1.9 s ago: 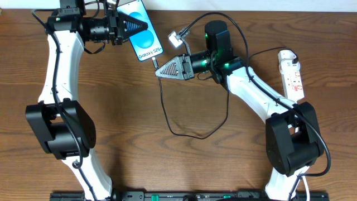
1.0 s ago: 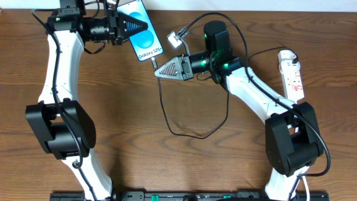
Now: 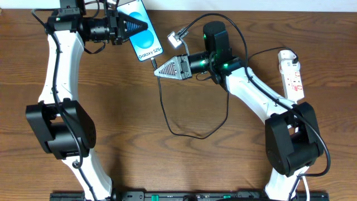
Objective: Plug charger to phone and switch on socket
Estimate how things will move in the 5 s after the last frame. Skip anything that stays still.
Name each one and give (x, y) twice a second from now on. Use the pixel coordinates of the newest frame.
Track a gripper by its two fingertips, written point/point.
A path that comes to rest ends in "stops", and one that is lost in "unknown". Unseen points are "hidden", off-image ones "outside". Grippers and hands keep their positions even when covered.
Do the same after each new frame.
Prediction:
Galaxy smartphone with blue screen: (140, 30) (140, 30) (142, 30) (145, 30) (146, 30) (148, 31) (147, 37) (146, 53) (146, 72) (149, 83) (155, 89)
black charging cable: (213, 95) (213, 95) (212, 95) (213, 95) (213, 96) (214, 96) (213, 98) (212, 104) (214, 112) (217, 115) (220, 116)
robot's left gripper: (148, 27)/(148, 27) (148, 27)/(148, 27) (151, 28)/(151, 27) (154, 28)/(154, 28) (154, 28)/(154, 28) (155, 29)/(155, 29) (155, 31)/(155, 31) (152, 50)/(152, 50) (151, 73)/(151, 73) (154, 83)/(155, 83) (160, 88)/(160, 88)
robot's right gripper: (154, 74)/(154, 74) (153, 72)/(153, 72) (153, 72)/(153, 72) (154, 72)/(154, 72) (156, 71)/(156, 71) (157, 68)/(158, 67) (157, 70)/(158, 68) (162, 79)/(171, 79) (173, 78)/(186, 78) (178, 81)/(192, 82) (179, 83)/(193, 83)

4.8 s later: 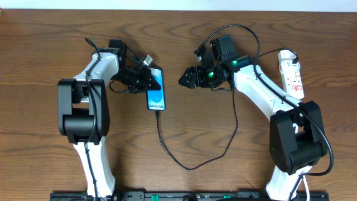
robot's left gripper: (159, 89)/(160, 89) (160, 89)/(161, 88) (159, 88)/(162, 87) (157, 89)/(164, 87) (154, 90)/(163, 86) (149, 88)/(158, 85) (143, 86)/(153, 83) (120, 72)/(131, 68) (112, 58)/(125, 54) (109, 59)/(129, 53) (107, 59)/(131, 52)
robot's right gripper: (179, 82)/(193, 83) (176, 85)/(191, 85) (176, 86)/(191, 85) (176, 86)/(192, 86) (177, 86)/(192, 85) (177, 86)/(193, 85) (177, 86)/(193, 85) (182, 88)/(194, 87) (221, 63)/(229, 63) (230, 62)/(234, 63) (231, 62)/(233, 63)

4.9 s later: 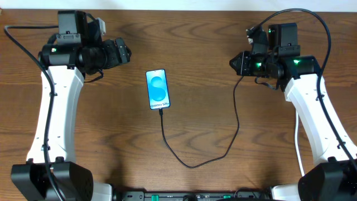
robot's right gripper: (231, 62)/(233, 63) (233, 62)/(233, 62) (224, 61)/(242, 63) (222, 61)/(246, 64) (236, 55)/(259, 60) (299, 55)/(299, 55) (308, 70)/(308, 70) (303, 72)/(303, 72) (301, 71)/(301, 71) (297, 71)/(297, 71) (296, 71)/(296, 71)

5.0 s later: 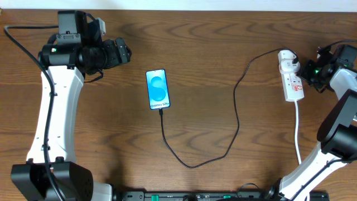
robot's right gripper: (296, 71)/(296, 71) (296, 73)/(296, 73) (295, 72)/(295, 72) (294, 74)/(294, 74) (298, 76)/(298, 76) (331, 53)/(331, 53) (292, 70)/(322, 75) (287, 88)/(317, 94) (291, 77)/(323, 81) (267, 86)/(301, 81) (262, 108)/(294, 106)

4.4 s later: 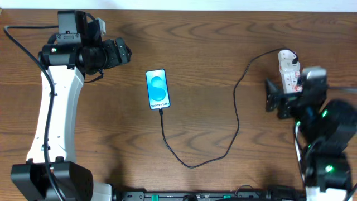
robot's left gripper: (107, 60)/(131, 52) (107, 60)/(131, 52) (107, 60)/(131, 52) (107, 60)/(131, 52) (107, 60)/(131, 53) (105, 59)/(133, 57) (94, 94)/(122, 93) (95, 117)/(122, 116) (92, 115)/(120, 115) stops
robot's right gripper: (270, 81)/(304, 76) (263, 107)/(295, 105) (258, 114)/(289, 113) stops

